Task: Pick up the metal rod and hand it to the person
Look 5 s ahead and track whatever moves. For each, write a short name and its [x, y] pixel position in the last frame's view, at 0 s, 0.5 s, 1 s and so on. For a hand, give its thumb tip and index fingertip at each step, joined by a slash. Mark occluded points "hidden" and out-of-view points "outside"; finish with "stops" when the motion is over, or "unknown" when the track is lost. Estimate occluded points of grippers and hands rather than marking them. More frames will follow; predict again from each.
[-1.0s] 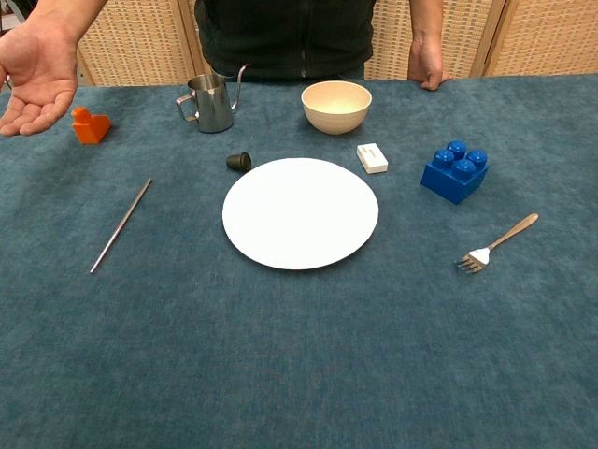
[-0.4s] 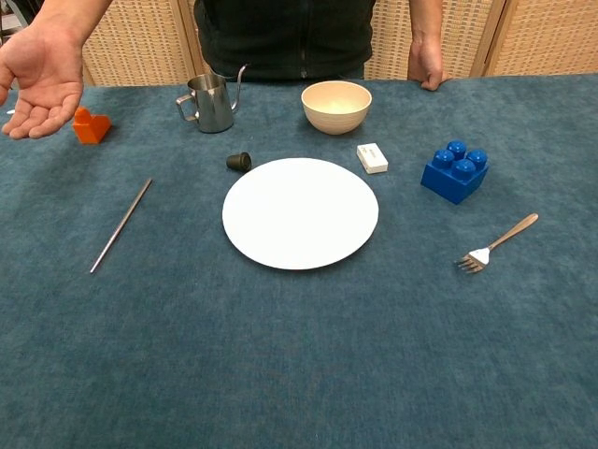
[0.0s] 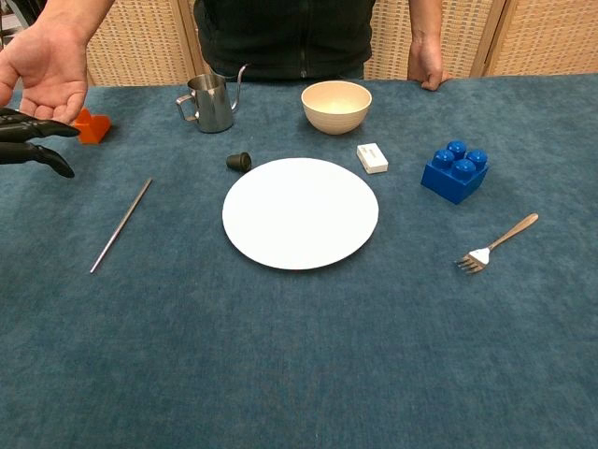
thin metal rod: [121, 224] [121, 224] [121, 224] [121, 225] [110, 222] [103, 208] [101, 178] [117, 147] [82, 36] hidden [7, 49]
silver and black robot hand: [0, 218]/[73, 176] [67, 239]/[132, 196] [102, 245]/[151, 215] [107, 246]/[130, 235] [107, 246]/[113, 243] [102, 233]/[107, 231] [99, 207]/[106, 204] [116, 179]/[124, 177] [93, 74]/[100, 68] outside outside

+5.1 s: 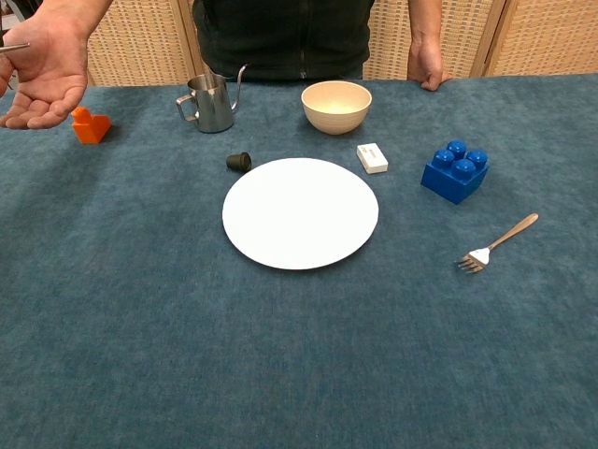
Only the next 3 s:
thin metal rod: [7, 49] [7, 79] [17, 69] [25, 82] [37, 84] [50, 81] [50, 80]
silver and black robot hand: outside [21, 87]/[21, 76] [34, 76]/[35, 65] [48, 87]/[48, 76] [63, 89]/[52, 63] [81, 92]/[28, 9] outside
human hand on the left: [0, 95]/[1, 124] [0, 94]/[0, 122] [0, 92]/[0, 119] [0, 88]/[0, 115] stops

